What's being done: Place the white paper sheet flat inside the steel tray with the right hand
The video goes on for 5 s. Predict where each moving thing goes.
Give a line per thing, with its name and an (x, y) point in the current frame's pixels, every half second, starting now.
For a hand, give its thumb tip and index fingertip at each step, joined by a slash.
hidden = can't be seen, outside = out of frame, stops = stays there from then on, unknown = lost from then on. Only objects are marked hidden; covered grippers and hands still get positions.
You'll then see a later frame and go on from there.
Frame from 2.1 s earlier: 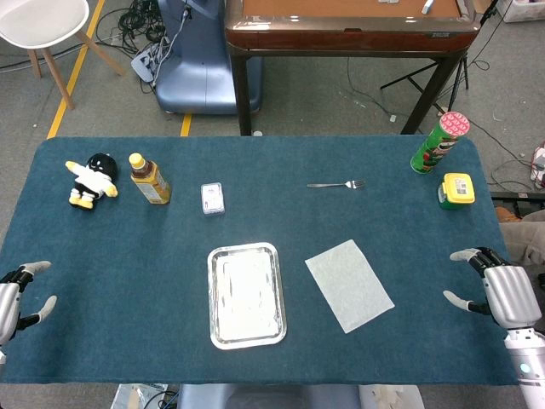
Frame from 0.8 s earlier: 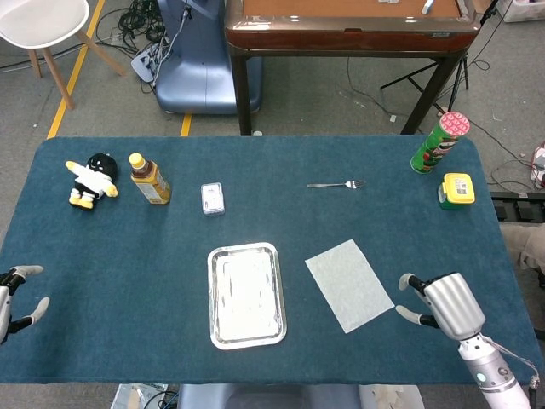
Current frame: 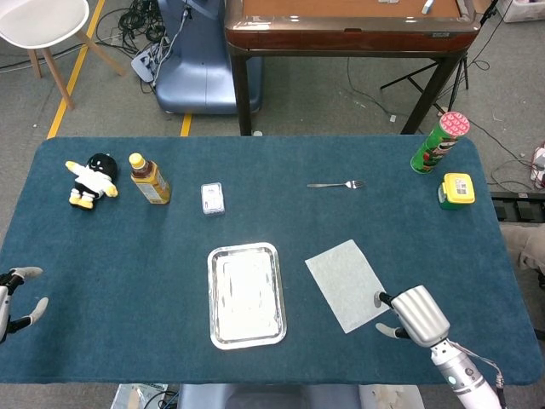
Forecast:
white paper sheet: (350, 286) (350, 286) (350, 286) (350, 286) (350, 286) (350, 286) (350, 286) (350, 286) (348, 281) (348, 277) (348, 273)
right robot hand: (376, 325)/(378, 306) (368, 329)/(368, 310) (363, 332)/(362, 314) (359, 333)/(355, 312) (356, 334)/(348, 307) (354, 334)/(347, 307) (353, 332)/(345, 306) (350, 331)/(342, 303) (346, 326)/(338, 299) (344, 321)/(339, 302) (343, 315)/(341, 305)

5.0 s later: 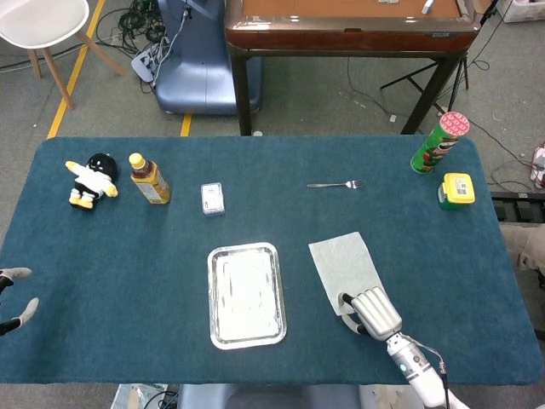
white paper sheet: (348, 273) (347, 271) (347, 267) (342, 266) (333, 264) (323, 261) (312, 246) (297, 231) (275, 232) (252, 251) (245, 257)
left robot hand: (37, 299)/(32, 272) (37, 299)/(32, 272) (38, 299)/(32, 272) (38, 300)/(33, 272) (36, 300)/(31, 272) (35, 300)/(28, 272) (33, 301)/(26, 272) (32, 301)/(25, 273) (29, 302)/(23, 274) (27, 304)/(20, 275) (24, 304)/(16, 277)
right robot hand: (343, 315)/(341, 305) (345, 311)/(344, 308) (348, 297)/(348, 294) (347, 284)/(347, 279) (338, 271)/(338, 266) (330, 252)/(331, 246) (325, 230)/(326, 225) (309, 220)/(311, 215) (282, 226)/(283, 221) (256, 246)/(256, 241) (252, 260)/(252, 255)

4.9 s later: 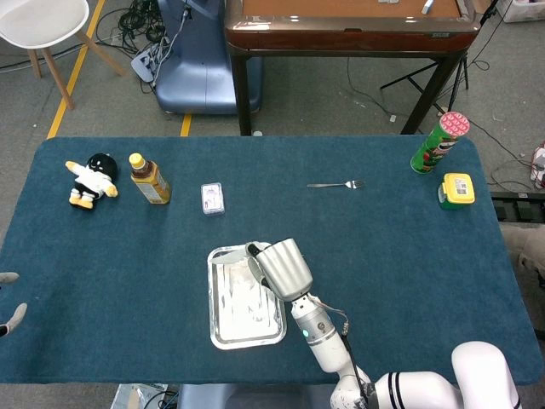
left robot hand: (26, 304)/(18, 276) (16, 303)/(9, 280) (19, 304)/(13, 287) (19, 305)/(14, 287) (19, 305)/(13, 288) (19, 305)/(13, 288) (18, 305)/(12, 288) (17, 305)/(11, 288) (16, 306)/(10, 288) (13, 307)/(7, 289) (10, 307)/(3, 291)
right robot hand: (250, 260)/(250, 255) (258, 259)/(258, 254) (258, 265)/(258, 261) (254, 274)/(254, 270) (251, 288)/(249, 270) (249, 301)/(243, 265) (254, 292)/(247, 260) (267, 276)/(258, 251) (272, 272)/(262, 250) (271, 276)/(261, 254) (267, 277)/(257, 254)

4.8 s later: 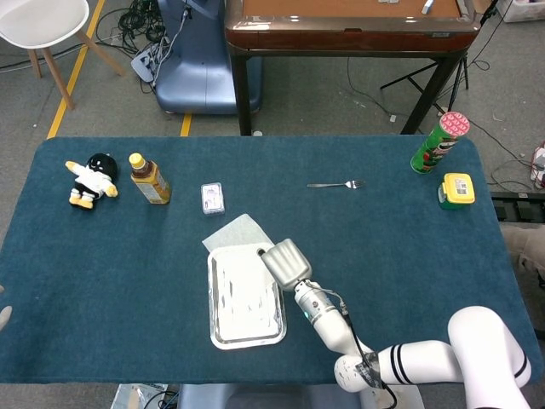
white paper sheet: (244, 259) (244, 259) (244, 259) (243, 262) (244, 266) (244, 273) (244, 280) (244, 284) stops
left robot hand: (10, 307)/(3, 289) (9, 308)/(2, 293) (9, 309)/(1, 297) (8, 309)/(0, 297) (8, 309)/(0, 297) (9, 310)/(2, 299) (11, 310)/(4, 299) (11, 310)/(4, 301) stops
right robot hand: (269, 277)/(259, 254) (265, 278)/(254, 254) (260, 280)/(249, 256) (259, 283)/(249, 259) (261, 286)/(250, 264) (263, 294)/(252, 271) (265, 299)/(254, 276) (266, 302)/(254, 280) (266, 305)/(253, 284) (264, 300)/(250, 278) (257, 284)/(242, 262)

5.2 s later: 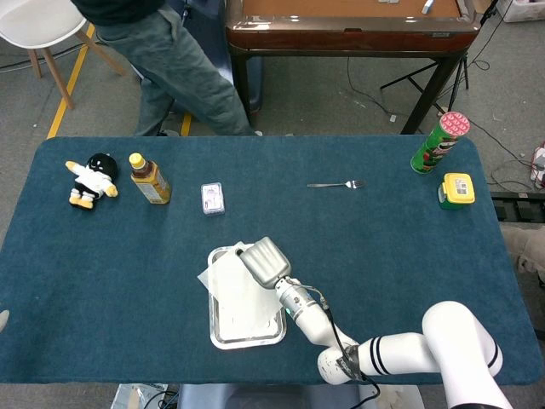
right robot hand: (253, 277)/(238, 254) (246, 280)/(231, 257) (247, 282)/(233, 259) (249, 281)/(235, 258) (253, 281)/(241, 258) (256, 280)/(246, 257) (259, 280)/(251, 256) (262, 279)/(254, 254) (262, 278)/(253, 253) (257, 293)/(242, 272) (256, 312)/(238, 296)

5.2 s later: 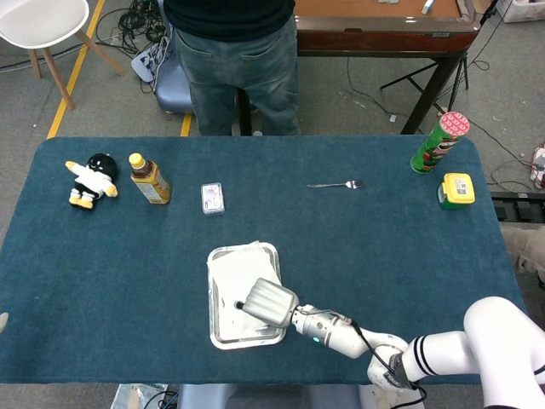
right robot hand: (256, 320)/(237, 306) (260, 325)/(240, 314) (260, 329)/(240, 318) (262, 331)/(243, 320) (262, 333)/(244, 322) (259, 334)/(240, 324) (255, 336)/(236, 326) (252, 335)/(232, 326) (248, 334)/(229, 324) stops

